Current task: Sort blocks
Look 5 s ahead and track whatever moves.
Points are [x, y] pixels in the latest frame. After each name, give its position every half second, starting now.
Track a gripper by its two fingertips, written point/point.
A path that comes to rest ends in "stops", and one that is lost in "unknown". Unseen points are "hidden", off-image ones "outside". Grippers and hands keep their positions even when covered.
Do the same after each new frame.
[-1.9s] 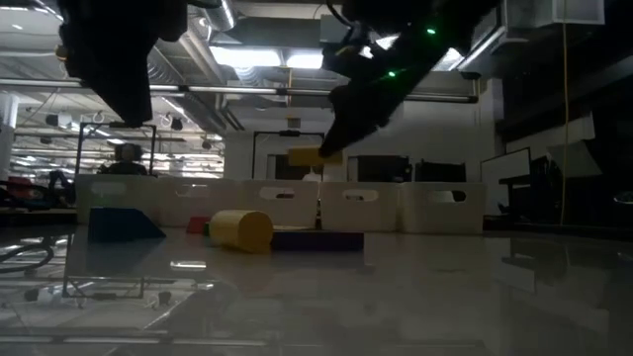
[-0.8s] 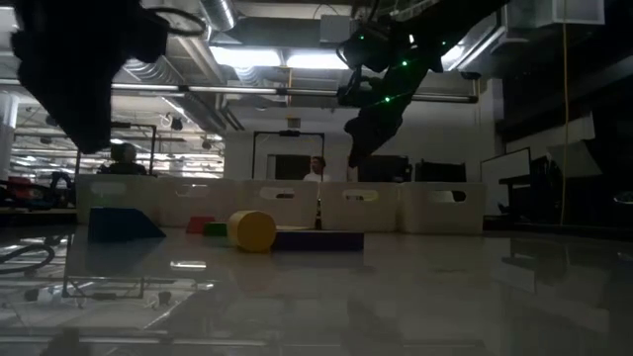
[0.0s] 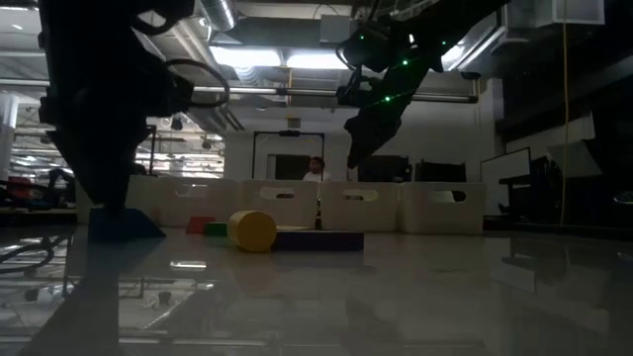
blue cube block: [113, 224] [113, 224] [129, 216] [128, 166] [133, 155] [138, 144] [143, 138] [144, 149] [145, 158] hidden hidden
robot's left gripper: [105, 200]/[118, 207] [109, 219]/[117, 230] [128, 214]/[131, 219] [132, 139]/[136, 144] [140, 108]/[148, 114] [137, 125]/[147, 132] [140, 132]/[149, 139] [142, 147]/[151, 152] [140, 158]/[147, 165] [137, 163]/[145, 170] [142, 166]/[153, 173]
robot's right gripper: [349, 168]/[357, 162] [350, 168]/[358, 162] [352, 170]/[360, 165] [340, 167]/[346, 164] [329, 155]/[330, 153] [331, 144]/[327, 143] [340, 131]/[329, 138] [333, 127]/[324, 135] stops

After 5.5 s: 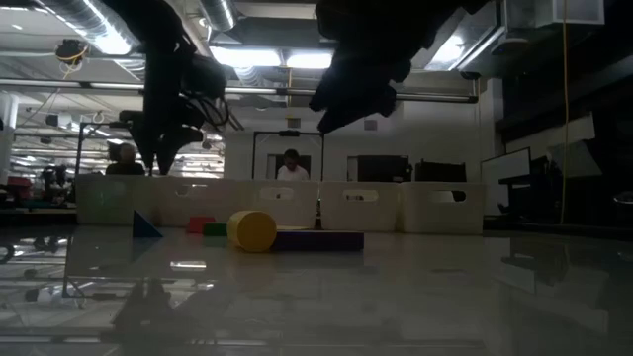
yellow cylinder: [251, 230] [251, 230] [251, 230] [265, 230] [273, 229] [280, 183] [315, 126] [333, 142] [343, 151] stops
purple bar block: [316, 240] [316, 240] [316, 240] [331, 236] [337, 238] stops
robot's left gripper: [149, 168]/[162, 175] [166, 161]/[178, 167] [176, 159]/[186, 165] [187, 157]/[197, 162] [194, 153]/[201, 158] [180, 152]/[183, 157] [171, 150]/[174, 155] [180, 145]/[180, 148] [209, 142]/[213, 143] [205, 191]/[221, 193] [211, 200]/[232, 200]
robot's right gripper: [314, 110]/[321, 131] [244, 150]/[276, 175] [237, 196]/[272, 213] [243, 217]/[278, 230] [263, 231]/[283, 235] [262, 178]/[281, 185] [314, 120]/[326, 120] [342, 144]/[352, 141] [337, 153]/[346, 152] stops

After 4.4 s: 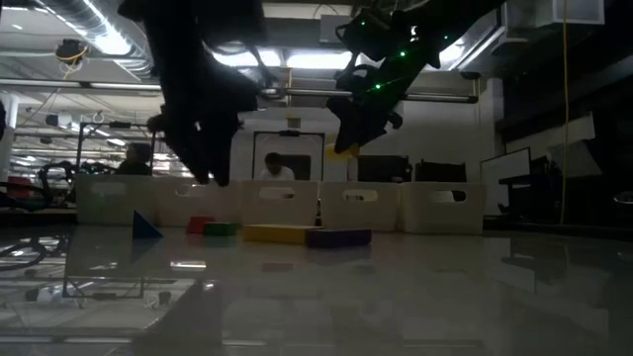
red trapezoid block: [201, 224] [201, 224] [201, 224] [200, 224] [199, 224] [195, 224] [188, 224] [182, 224] stops
green block: [220, 229] [220, 229] [220, 229] [218, 229] [217, 228] [224, 227] [236, 227] [245, 227] [245, 227] [241, 228] [226, 228]
robot's left gripper: [208, 181]/[225, 182] [210, 198]/[231, 199] [220, 198]/[244, 196] [210, 221]/[238, 220] [205, 232]/[233, 233] [218, 231]/[224, 232] [229, 218]/[229, 218] [247, 204]/[254, 207] [258, 209]/[276, 210] [252, 219]/[269, 221] [225, 221]/[240, 225]
robot's right gripper: [337, 152]/[346, 152] [336, 152]/[346, 152] [333, 148]/[347, 148] [328, 147]/[341, 148] [326, 146]/[340, 148] [345, 161]/[352, 160] [353, 153]/[356, 157] stops

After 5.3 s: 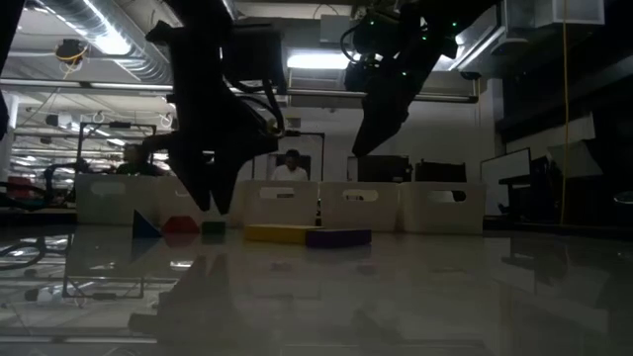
green block: [214, 228] [214, 228] [214, 228] [211, 228] [209, 228] [215, 228] [219, 228] [207, 228] [200, 228] stops
robot's left gripper: [208, 210]/[224, 213] [211, 208]/[230, 209] [203, 218]/[224, 218] [196, 220]/[217, 222] [196, 221]/[218, 221] [205, 220]/[226, 218] [208, 224]/[229, 222] [195, 220]/[216, 221] [182, 221]/[205, 222] [185, 220]/[208, 219] [208, 217]/[231, 214]

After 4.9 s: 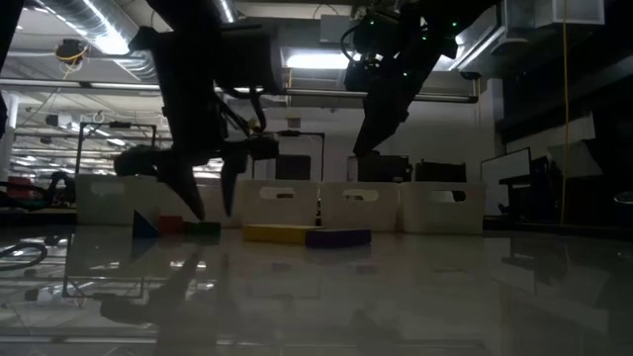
blue triangular block: [144, 226] [144, 226] [136, 226] [128, 226] [125, 226] [122, 226] stops
red trapezoid block: [171, 224] [171, 224] [155, 224] [142, 223] [139, 223] [137, 223] [135, 224] [133, 224] [130, 224] [124, 224] [120, 224]
green block: [202, 228] [202, 228] [180, 230] [163, 230] [163, 230] [168, 230] [173, 229] stops
robot's left gripper: [204, 217]/[227, 214] [208, 217]/[230, 213] [184, 225]/[207, 224] [163, 211]/[189, 210] [139, 212]/[167, 211] [137, 227]/[166, 224] [148, 220]/[173, 219] [154, 212]/[178, 212] [160, 220]/[183, 217] [162, 225]/[185, 223] [161, 234]/[181, 237]

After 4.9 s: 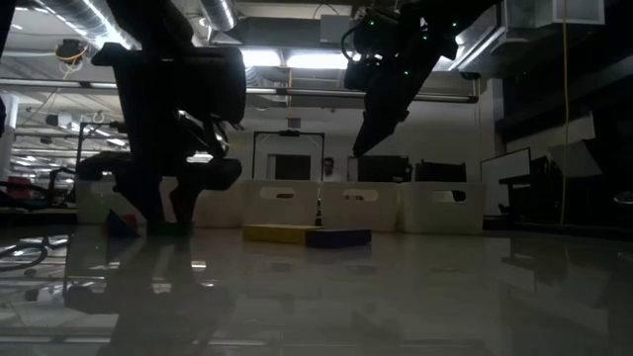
green block: [169, 228] [183, 221] [283, 132] [328, 62] [324, 57] [324, 57] [323, 54] [321, 58] [335, 96] [383, 138] [411, 154]
robot's left gripper: [162, 234]/[183, 236] [177, 225]/[192, 227] [277, 144]/[289, 137] [325, 75]/[330, 61] [330, 60]/[333, 43] [331, 57]/[334, 40] [331, 56]/[333, 40] [330, 60]/[333, 43] [323, 75]/[329, 55] [297, 122]/[304, 106] [289, 126]/[288, 113]
robot's right gripper: [354, 152]/[355, 156] [359, 147]/[360, 149] [393, 109]/[388, 109] [365, 35]/[349, 39] [342, 41]/[327, 42] [337, 36]/[322, 33] [331, 49]/[321, 47] [330, 51]/[323, 50] [336, 86]/[332, 84] [403, 139]/[401, 136] [415, 151]/[414, 149]

